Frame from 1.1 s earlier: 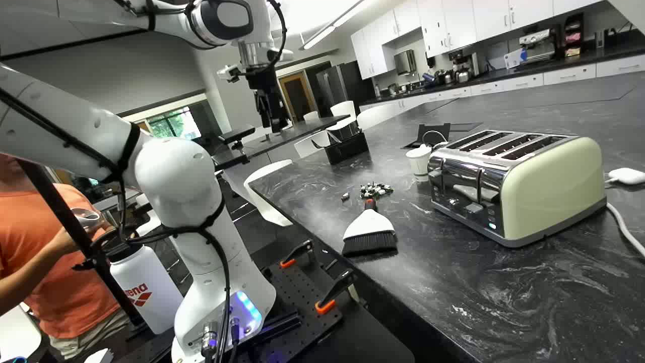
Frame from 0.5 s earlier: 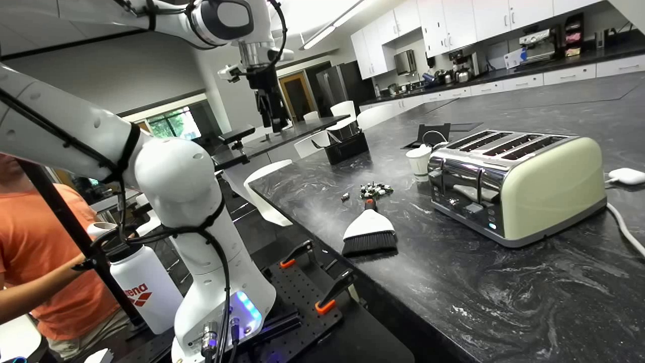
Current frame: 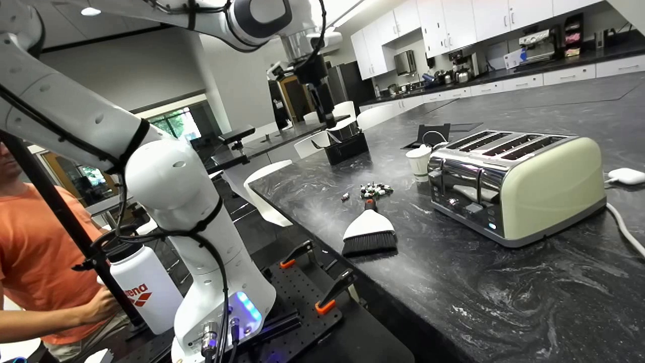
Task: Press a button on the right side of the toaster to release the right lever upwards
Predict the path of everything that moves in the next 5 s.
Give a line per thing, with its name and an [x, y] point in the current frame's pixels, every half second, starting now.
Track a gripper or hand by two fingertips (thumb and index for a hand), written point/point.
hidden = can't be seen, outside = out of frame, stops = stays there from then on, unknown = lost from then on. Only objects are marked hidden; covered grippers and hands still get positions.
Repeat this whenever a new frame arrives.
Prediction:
white VR controller: hidden [97, 333] [97, 319] [61, 256] [65, 278] [58, 283] [38, 271] [20, 274] [4, 280] stops
human hand: [110, 289]/[122, 302] [91, 334]/[106, 341] [94, 319]/[108, 326] [77, 255]/[81, 266] [80, 277]/[80, 288] [72, 281]/[74, 291] [53, 268]/[61, 275] [36, 272]/[49, 282] [17, 282]/[37, 288] [16, 282]/[36, 287] [20, 277]/[41, 281]
gripper: [332, 127]/[324, 122] [395, 153]/[388, 141] [426, 200]/[424, 180] [427, 196]/[425, 175] [442, 214]/[442, 200] [456, 223]/[456, 222] [470, 237]/[470, 237] [477, 245]/[477, 245] [491, 243]/[491, 243] [490, 252]/[490, 251] [487, 245]/[487, 245]

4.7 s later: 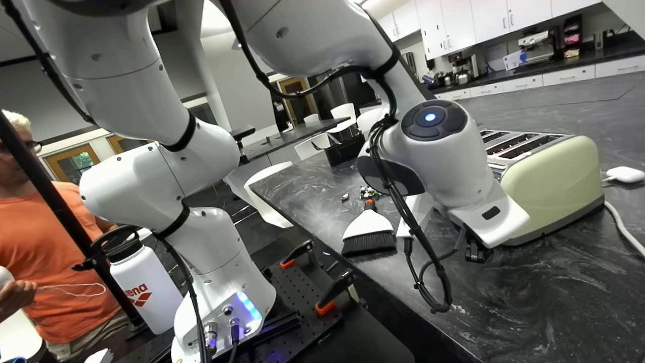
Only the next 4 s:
white VR controller: [2, 282] [9, 279] [24, 276] [33, 274] [40, 272] [18, 253] [3, 220] [1, 197] [1, 189]
human hand: [13, 282]/[35, 285] [25, 273]/[47, 278] [42, 269]/[62, 275] [50, 267]/[68, 274] [54, 266]/[73, 273] [29, 249]/[47, 258] [9, 215]/[22, 226] [9, 190]/[17, 204] [11, 180]/[19, 197]
gripper: [488, 253]/[488, 252] [482, 243]/[482, 243] [474, 236]/[474, 236] [475, 230]/[475, 230] [484, 225]/[484, 225] [488, 232]/[488, 231] [488, 227]/[488, 227] [471, 221]/[471, 221] [482, 188]/[482, 187]

